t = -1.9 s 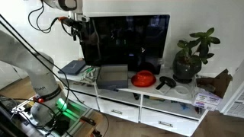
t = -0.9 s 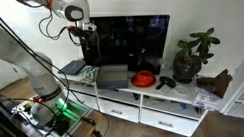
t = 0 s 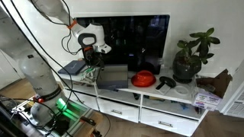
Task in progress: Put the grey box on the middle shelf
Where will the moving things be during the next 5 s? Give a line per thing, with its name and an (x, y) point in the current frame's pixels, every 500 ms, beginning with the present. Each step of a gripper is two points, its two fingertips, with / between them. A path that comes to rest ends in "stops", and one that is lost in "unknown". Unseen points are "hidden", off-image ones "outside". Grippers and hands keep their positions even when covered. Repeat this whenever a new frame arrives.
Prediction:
gripper: (103, 70)/(102, 65) (109, 77)/(108, 71) (109, 77)/(108, 71) (112, 79)/(111, 73) (116, 84)/(115, 77) (119, 86)/(118, 81) (119, 86)/(119, 84) (119, 84)/(119, 84) (119, 83)/(119, 83) (118, 84)/(118, 84) (118, 87)/(118, 87)

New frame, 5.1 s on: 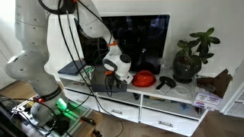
grey open box: (110, 79) (110, 82) (119, 90) (132, 101) (134, 113) (129, 112) (125, 110) (121, 107) (119, 107) (118, 105) (114, 105)
gripper: (118, 87)/(118, 87) (118, 92)/(118, 92) (124, 100)/(124, 99) (131, 111)/(131, 110) (129, 122)/(129, 122) (128, 121)/(128, 121) (126, 115)/(126, 115) (122, 114)/(122, 114) (121, 113)/(121, 113) (118, 111)/(118, 111) (117, 110)/(117, 110)

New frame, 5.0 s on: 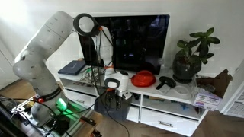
grey open box: (114, 105) (113, 104) (113, 102) (110, 101) (107, 100) (109, 99) (111, 97) (112, 96) (113, 94) stops
gripper: (117, 110)/(117, 110) (117, 110)/(117, 109) (116, 107)/(116, 107) (114, 107)/(114, 106) (113, 107)/(113, 107) (114, 105)/(114, 104) (116, 102)/(116, 102) (117, 99)/(117, 99) (119, 98)/(119, 98) (120, 100)/(120, 99) (121, 100)/(120, 97)

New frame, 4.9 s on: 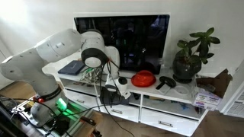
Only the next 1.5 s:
gripper: (120, 100)/(120, 97) (121, 102)/(121, 95) (119, 102)/(118, 94) (119, 96)/(114, 88)

